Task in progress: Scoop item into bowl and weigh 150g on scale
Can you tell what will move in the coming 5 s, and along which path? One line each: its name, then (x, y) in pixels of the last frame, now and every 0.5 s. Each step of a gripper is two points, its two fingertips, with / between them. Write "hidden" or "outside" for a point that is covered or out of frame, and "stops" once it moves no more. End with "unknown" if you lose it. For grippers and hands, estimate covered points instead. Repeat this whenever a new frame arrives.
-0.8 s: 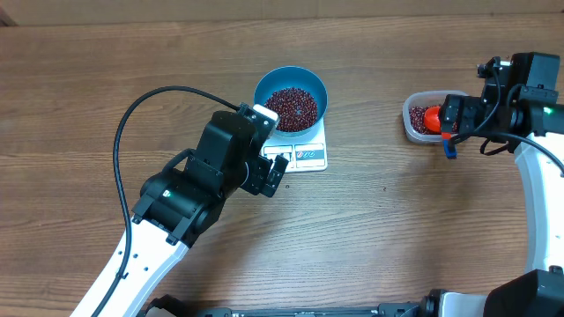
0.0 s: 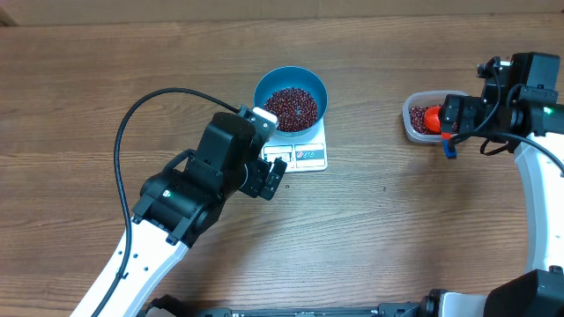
robot's left gripper: (233, 139)/(278, 162) (231, 150)/(275, 172) (220, 164)/(264, 185) (185, 166)/(233, 178) (161, 168)/(210, 174) (153, 179)/(201, 180) (148, 186)/(196, 185) stops

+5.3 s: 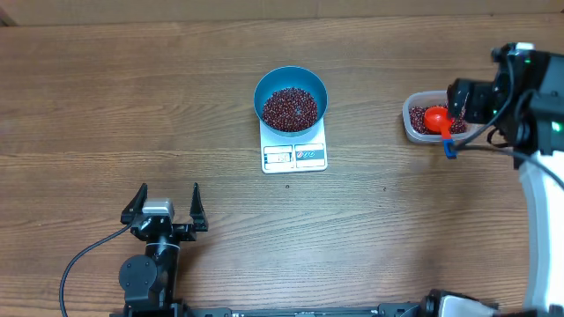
robot's right gripper: (452, 88)/(502, 91) (450, 88)/(506, 83) (438, 141)/(493, 135) (424, 166)/(476, 161) (414, 174)/(462, 171) (407, 178)/(453, 174) stops

